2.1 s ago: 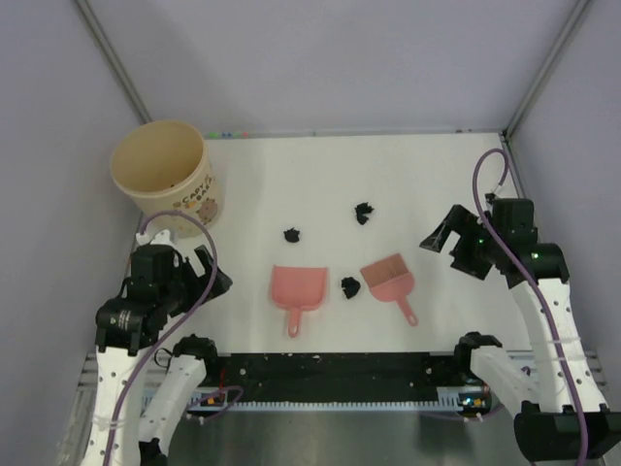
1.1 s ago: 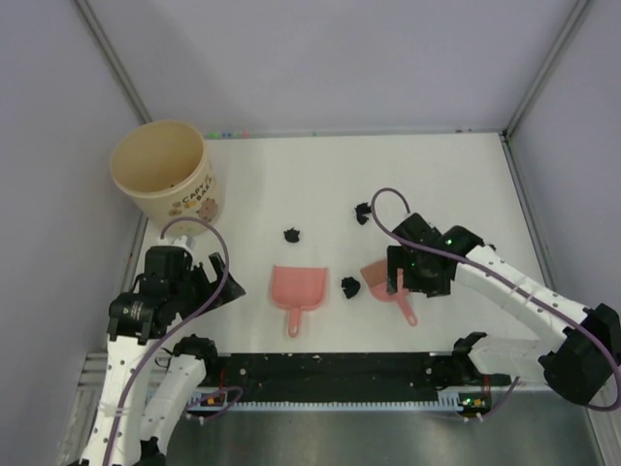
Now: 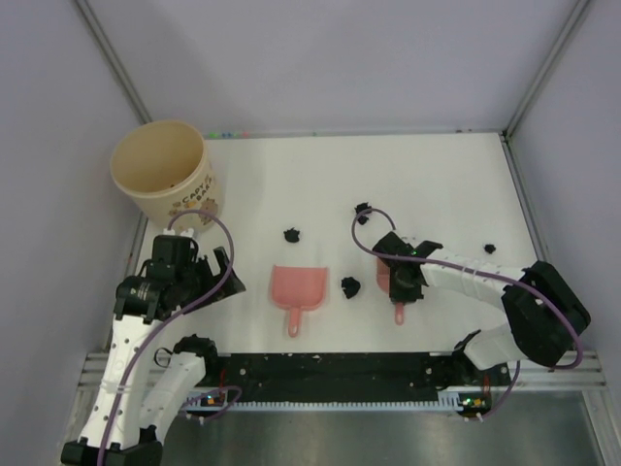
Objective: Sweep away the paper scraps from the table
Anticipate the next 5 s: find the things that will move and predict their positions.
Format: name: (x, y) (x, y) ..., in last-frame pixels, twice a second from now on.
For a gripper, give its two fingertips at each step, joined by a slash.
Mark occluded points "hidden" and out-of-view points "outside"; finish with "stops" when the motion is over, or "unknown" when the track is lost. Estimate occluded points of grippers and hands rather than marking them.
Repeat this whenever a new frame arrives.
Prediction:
pink hand brush: (395, 284) (395, 267) (379, 239) (359, 220) (350, 218) (347, 210) (339, 178) (325, 130) (319, 113) (318, 108) (318, 108)
robot's left gripper: (212, 301)/(243, 288) (231, 278)/(259, 267) (280, 244)/(303, 238) (311, 220)/(333, 217) (326, 212)/(341, 210) (333, 202)/(334, 202) (324, 177)/(325, 176) (302, 137)/(302, 136) (294, 121)/(294, 120) stops
robot's right gripper: (400, 301)/(401, 301) (401, 287)/(403, 287) (383, 261)/(385, 261) (366, 243)/(368, 243) (356, 245)/(358, 245) (338, 235)/(373, 234) (375, 180)/(403, 192) (379, 150)/(396, 163) (350, 142)/(362, 150) (348, 137)/(355, 142) (345, 134)/(350, 137)

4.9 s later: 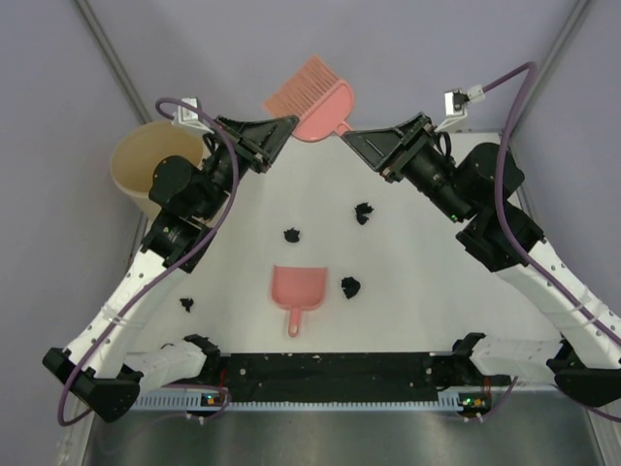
pink hand brush: (318, 108) (317, 107) (316, 109) (325, 127) (354, 173) (395, 223) (405, 243) (404, 245) stops
robot's left gripper: (295, 118)/(295, 117) (292, 116)/(292, 115) (286, 140)/(293, 122) (240, 181)/(265, 164) (233, 258)/(269, 251) (262, 303)/(298, 308) (271, 315)/(300, 319) (279, 317)/(302, 322) (285, 316)/(301, 320) (290, 317)/(299, 319) (284, 313)/(294, 315)
robot's right gripper: (345, 134)/(350, 137) (346, 134)/(348, 135) (345, 137)/(345, 137) (352, 148)/(353, 148) (377, 191)/(378, 191) (405, 227)/(406, 227) (409, 245)/(411, 245) (409, 247)/(410, 248) (408, 247)/(409, 248) stops

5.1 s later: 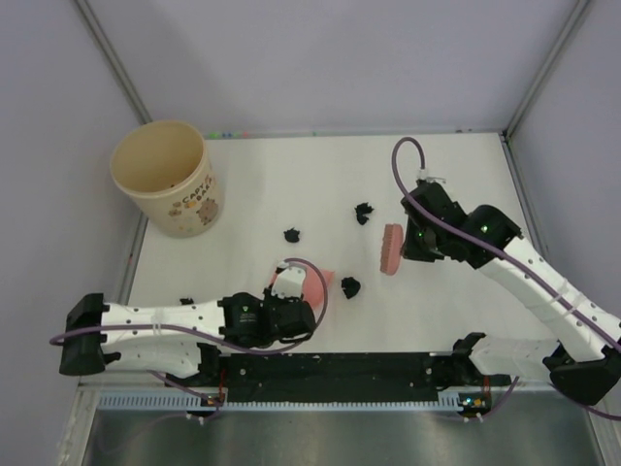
pink hand brush: (401, 249) (396, 255) (383, 260) (369, 267) (356, 270) (351, 274) (377, 257) (394, 231) (408, 231) (403, 236) (387, 244)
pink dustpan: (299, 293) (307, 302) (316, 309) (325, 311) (332, 311) (332, 310) (330, 303) (327, 288) (327, 259) (309, 228) (273, 193)
round black paper scrap: (350, 286) (350, 286) (350, 286) (348, 287) (342, 289) (331, 289) (333, 286) (332, 272) (332, 243) (325, 222) hidden
robot's left gripper: (281, 314)/(291, 317) (281, 326)/(290, 331) (290, 328)/(298, 335) (298, 330)/(306, 337) (303, 330)/(310, 337) (304, 329)/(311, 336) (302, 322)/(311, 328) (301, 309)/(310, 314) (306, 287)/(316, 292) (289, 259)/(300, 262) (258, 226)/(270, 226)
robot's right gripper: (406, 250)/(407, 251) (402, 262)/(403, 262) (387, 261)/(388, 261) (378, 265)/(379, 265) (365, 271)/(366, 270) (359, 277)/(360, 277) (384, 260)/(385, 260) (401, 237)/(402, 237) (421, 242)/(422, 242) (407, 248)/(408, 249) (390, 256)/(391, 256)

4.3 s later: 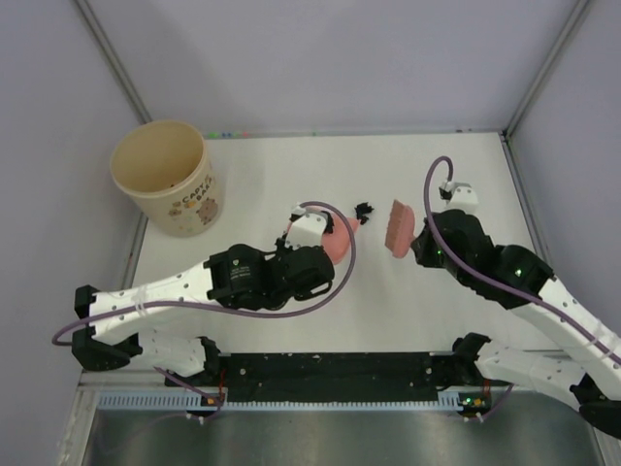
pink hand brush: (408, 233) (393, 241) (377, 250) (371, 256) (369, 262) (368, 270) (370, 270) (378, 254) (394, 194) (383, 203) (389, 219)
pink dustpan: (321, 240) (286, 205) (250, 171) (223, 138) (199, 119) (179, 105) (165, 96) (168, 92) (208, 93) (242, 162) (259, 194)
small black paper scrap: (362, 218) (362, 218) (362, 218) (362, 218) (362, 218) (362, 218) (362, 218) (362, 218) (362, 218) (361, 218) (370, 239)
robot's left gripper: (298, 269)/(309, 273) (268, 236)/(280, 238) (238, 203)/(250, 201) (214, 168)/(225, 163) (194, 149)/(200, 141) (181, 139)/(183, 129) (176, 128)/(174, 118) (170, 121)/(167, 110) (223, 131)/(227, 122) (252, 213)/(259, 207) (249, 223)/(257, 218)
robot's right gripper: (416, 243)/(417, 243) (392, 255)/(393, 255) (387, 256)/(388, 256) (383, 261)/(384, 261) (383, 266)/(384, 266) (381, 272)/(382, 272) (382, 272)/(383, 272) (389, 260)/(390, 260) (407, 197)/(408, 197) (389, 201)/(390, 201) (395, 231)/(396, 231)

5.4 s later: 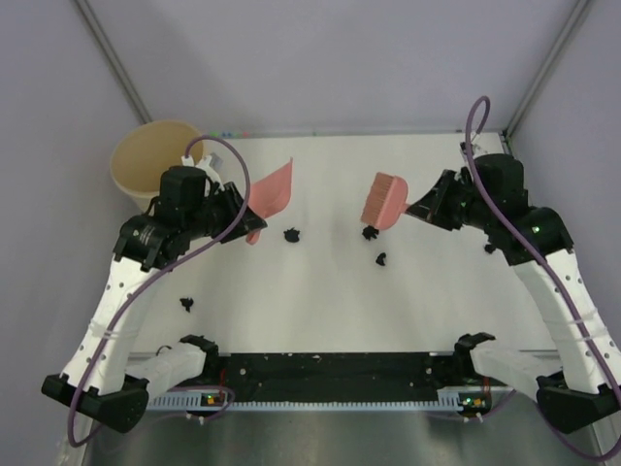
pink hand brush: (392, 203) (379, 196) (364, 174) (339, 175) (315, 198) (315, 205) (309, 212) (301, 229) (301, 247) (312, 249) (329, 215)
pink dustpan: (268, 199) (258, 219) (256, 245) (265, 274) (283, 277) (285, 277) (286, 278) (286, 278) (286, 278) (286, 272) (289, 257)
black paper scrap: (291, 235) (291, 235) (291, 235) (291, 235) (291, 235) (291, 235) (291, 235) hidden hidden hidden (287, 261)
robot's left gripper: (256, 227)/(264, 224) (244, 245)/(254, 243) (239, 270)/(250, 269) (250, 297)/(260, 297) (266, 298)/(276, 299) (266, 298)/(276, 299) (266, 300)/(276, 301) (268, 299)/(277, 301) (268, 299)/(277, 300) (270, 293)/(279, 295) (271, 282)/(281, 283)
robot's right gripper: (411, 210)/(412, 210) (397, 203)/(398, 203) (381, 178)/(382, 179) (355, 178)/(356, 178) (329, 196)/(330, 196) (328, 204)/(329, 204) (323, 214)/(324, 214) (315, 232)/(315, 232) (316, 249)/(316, 249) (331, 247)/(331, 246) (349, 218)/(350, 218)

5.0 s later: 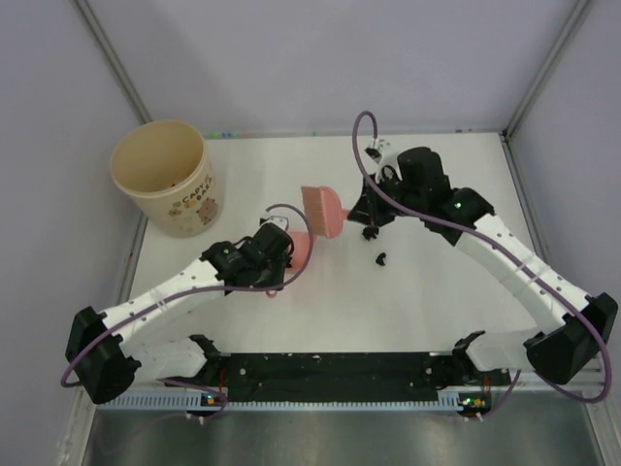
pink hand brush: (330, 213) (364, 184) (390, 184) (403, 207) (393, 216) (385, 220) (391, 222) (409, 224) (430, 237) (416, 250) (381, 260)
pink dustpan: (289, 256) (291, 217) (280, 174) (240, 138) (203, 101) (174, 83) (161, 73) (159, 69) (216, 115) (248, 167) (267, 193)
black paper scrap: (287, 261) (281, 236) hidden hidden hidden hidden hidden hidden hidden hidden hidden
small black paper scrap: (381, 259) (381, 259) (381, 259) (381, 259) (381, 259) (381, 259) (381, 259) (381, 259) (381, 259) (381, 259) (359, 267)
robot's left gripper: (271, 281)/(281, 282) (270, 247)/(281, 247) (268, 207)/(279, 206) (238, 169)/(247, 164) (207, 135)/(210, 125) (185, 112)/(183, 102) (167, 98)/(162, 87) (168, 100)/(164, 89) (221, 148)/(224, 139) (242, 206)/(249, 200) (259, 227)/(267, 222)
robot's right gripper: (350, 216)/(351, 215) (383, 193)/(385, 192) (408, 199)/(409, 199) (423, 223)/(424, 223) (410, 229)/(411, 229) (400, 230)/(401, 230) (398, 229)/(399, 229) (414, 231)/(415, 231) (445, 246)/(446, 246) (421, 254)/(423, 254) (384, 260)/(385, 260)

